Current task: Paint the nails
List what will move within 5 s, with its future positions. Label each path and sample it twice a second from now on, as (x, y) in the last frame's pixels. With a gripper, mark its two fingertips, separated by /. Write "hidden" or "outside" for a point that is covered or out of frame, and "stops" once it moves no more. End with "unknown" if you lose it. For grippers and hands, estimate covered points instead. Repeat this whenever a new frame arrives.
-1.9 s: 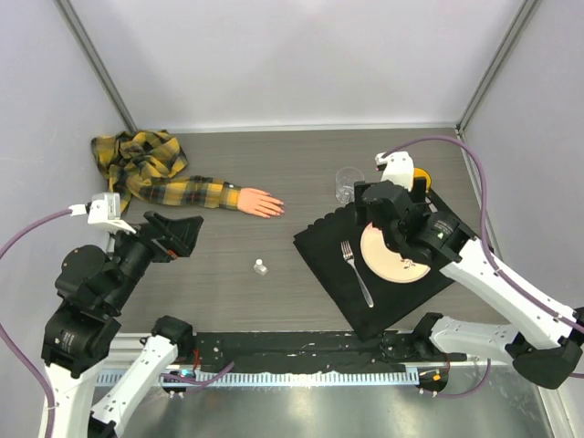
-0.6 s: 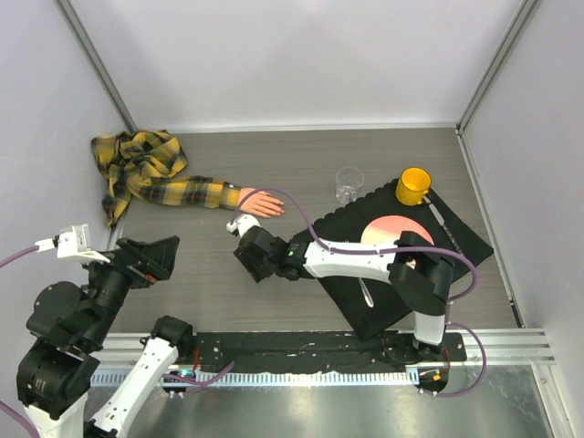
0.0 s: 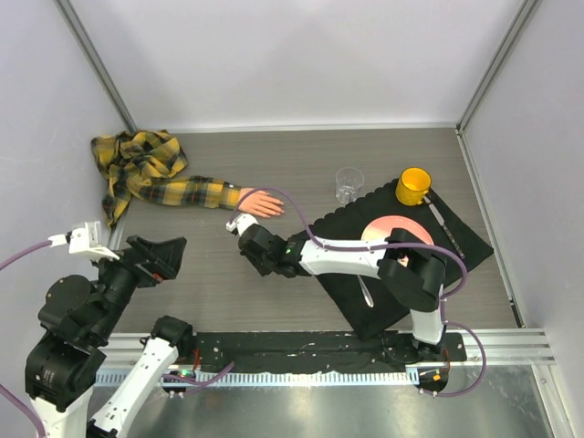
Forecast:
clear nail polish bottle: hidden (292, 253) (288, 270) (278, 272) (271, 270) (266, 263) (257, 249) (248, 240) (252, 264) (245, 266) (238, 256)
white nail polish brush cap: hidden hidden (290, 264) (280, 264) (273, 262) (268, 256) (260, 240) hidden (256, 262) (248, 255) (241, 246)
robot's left gripper: (154, 243)/(184, 237) (218, 243)/(242, 246) (266, 253)/(274, 267) (275, 265)/(277, 279) (277, 273)/(276, 284) (277, 275)/(277, 281) (263, 248)/(267, 253) (254, 240)/(258, 245) (261, 259)/(264, 265) (261, 274)/(262, 281) (247, 254)/(251, 260)
robot's right gripper: (258, 262)/(262, 259) (294, 245)/(298, 242) (293, 260)/(296, 257) (279, 264)/(281, 261) (272, 263)/(273, 260) (270, 261)/(271, 258) (260, 239)/(277, 229) (244, 229)/(258, 223) (251, 246)/(251, 245) (247, 269)/(247, 255) (241, 253)/(258, 239)

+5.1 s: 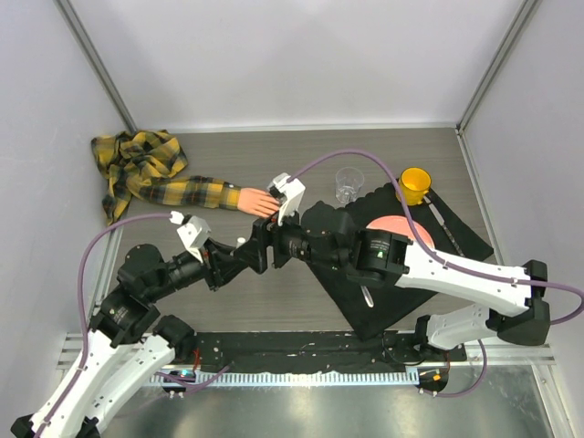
clear nail polish bottle: (237, 253) hidden (247, 290) hidden hidden hidden (242, 275) (241, 272) hidden (241, 286) (236, 278)
white nail polish brush cap: (241, 243) hidden (247, 278) (243, 265) (238, 251) (239, 252) (246, 263) (245, 257) (243, 260) (242, 275) (238, 269)
robot's left gripper: (248, 253)/(252, 259) (246, 254)/(250, 260) (258, 289)/(257, 297) (255, 277)/(256, 285) (246, 258)/(250, 264) (249, 265)/(252, 272) (255, 279)/(256, 286) (252, 266)/(254, 273) (250, 263)/(253, 270) (253, 291)/(252, 300) (250, 273)/(252, 281)
robot's right gripper: (236, 250)/(255, 236) (229, 249)/(239, 242) (239, 283)/(239, 279) (244, 273)/(254, 254) (230, 253)/(245, 243) (238, 256)/(240, 254) (243, 273)/(243, 270) (246, 262)/(260, 245) (236, 257)/(242, 252) (235, 290)/(235, 285) (234, 290)/(243, 260)

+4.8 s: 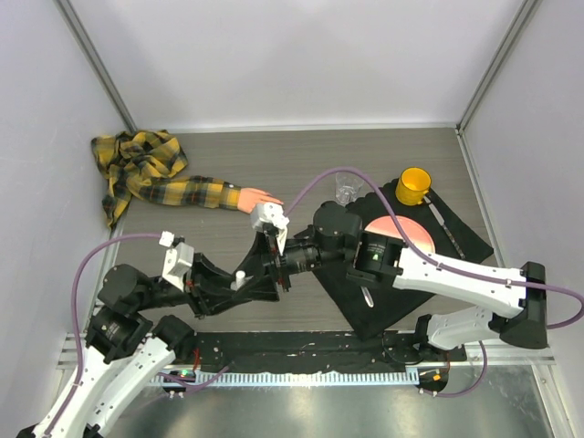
clear nail polish bottle: (237, 286) (235, 268) (234, 257) hidden (235, 269) (240, 278) (235, 269) hidden (240, 283) (237, 275) hidden
white nail polish brush cap: (240, 276) (235, 259) (233, 248) hidden (236, 257) (242, 267) (238, 259) hidden (241, 271) (239, 265) (238, 261)
robot's left gripper: (252, 287)/(252, 295) (245, 261)/(248, 267) (241, 256)/(245, 263) (242, 259)/(246, 265) (250, 278)/(252, 285) (251, 277)/(253, 285) (247, 266)/(249, 273) (244, 264)/(247, 270) (251, 284)/(252, 292) (249, 274)/(251, 282) (248, 270)/(251, 278)
robot's right gripper: (233, 294)/(232, 275) (234, 278)/(256, 252) (230, 257)/(248, 246) (226, 255)/(238, 247) (238, 268)/(238, 265) (244, 268)/(251, 246) (229, 263)/(245, 248) (232, 254)/(234, 252) (233, 279)/(233, 273) (236, 275)/(252, 251) (230, 263)/(234, 259)

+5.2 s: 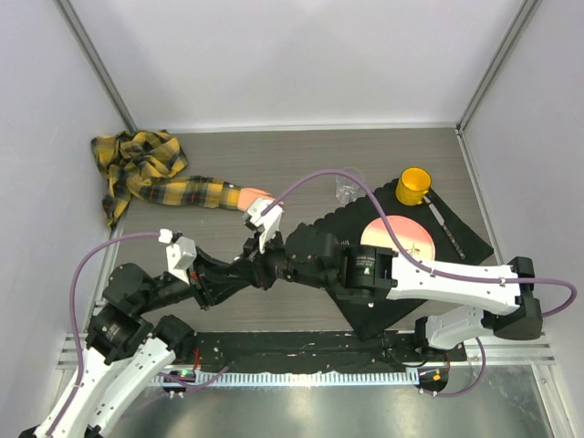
clear nail polish bottle: hidden (240, 277) (236, 265) hidden (237, 285) (233, 272) hidden hidden (240, 289) (244, 284) (244, 283)
white nail polish brush cap: (238, 260) (241, 266) (239, 253) (235, 251) (237, 272) (235, 262) (234, 255) (235, 263) (239, 278) hidden hidden
robot's left gripper: (249, 272)/(251, 279) (251, 280)/(253, 288) (246, 262)/(250, 268) (244, 260)/(247, 266) (250, 285)/(251, 292) (247, 272)/(250, 280) (244, 263)/(247, 270) (249, 281)/(250, 289) (251, 288)/(252, 297) (254, 283)/(255, 291) (254, 283)/(255, 291)
robot's right gripper: (232, 263)/(234, 259) (232, 278)/(233, 267) (233, 261)/(253, 244) (234, 251)/(237, 249) (233, 281)/(233, 277) (232, 274)/(242, 255) (224, 264)/(233, 253) (232, 277)/(233, 273) (232, 285)/(238, 265) (237, 273)/(247, 257) (242, 277)/(251, 264)

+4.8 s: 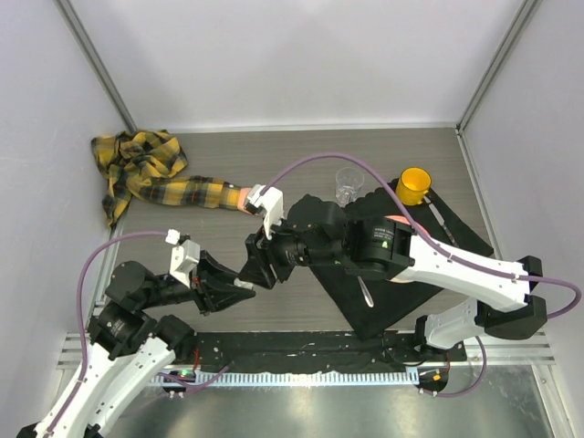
clear nail polish bottle: (244, 284) (244, 282) (245, 282) (246, 294) (241, 287) (235, 267) (238, 289) (242, 308) (239, 287) (238, 280) (240, 278)
white nail polish brush cap: hidden hidden (246, 271) (247, 283) (241, 277) (236, 257) (238, 278) (241, 296) (244, 279) (242, 272) (243, 267)
robot's left gripper: (254, 283)/(255, 291) (254, 282)/(255, 290) (256, 279)/(257, 287) (257, 298)/(256, 306) (256, 291)/(255, 300) (245, 264)/(248, 272) (247, 265)/(250, 272) (252, 316)/(249, 325) (254, 286)/(254, 294) (249, 276)/(251, 284) (249, 276)/(251, 284)
robot's right gripper: (241, 275)/(250, 261) (244, 273)/(246, 270) (246, 273)/(248, 269) (247, 293)/(247, 288) (245, 292)/(250, 267) (242, 266)/(255, 250) (234, 258)/(235, 256) (236, 313)/(234, 309) (230, 307)/(232, 277) (242, 264)/(258, 244) (241, 271)/(253, 253)

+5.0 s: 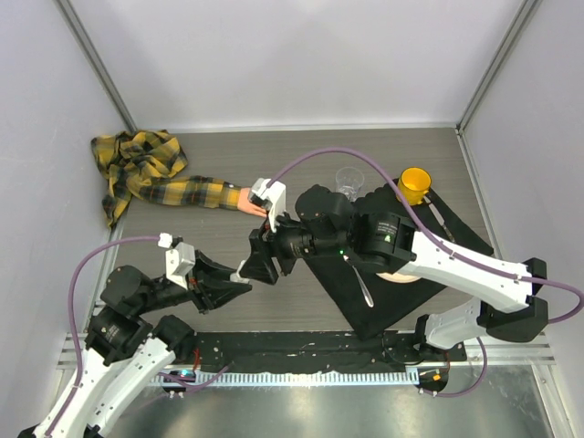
clear nail polish bottle: (240, 277) (240, 277) (241, 276) (241, 276) (241, 276) (241, 276) (241, 276) (242, 275) (242, 274) (234, 265) (230, 224)
white nail polish brush cap: (243, 266) (243, 265) (248, 258) (249, 256) (248, 257) (247, 259) (247, 260) (247, 259) (256, 251) (276, 225) (286, 206)
robot's left gripper: (249, 276)/(251, 284) (250, 276)/(252, 284) (250, 275)/(252, 283) (251, 275)/(252, 283) (251, 275)/(253, 283) (251, 275)/(253, 283) (251, 275)/(253, 283) (251, 275)/(253, 282) (252, 274)/(253, 282) (245, 263)/(248, 271) (233, 223)/(238, 230)
robot's right gripper: (241, 271)/(252, 254) (240, 270)/(243, 264) (244, 261)/(247, 257) (247, 258)/(249, 254) (246, 259)/(249, 255) (245, 263)/(247, 259) (245, 263)/(247, 259) (244, 263)/(247, 258) (249, 255)/(251, 251) (271, 232)/(275, 229) (290, 192)/(294, 191)

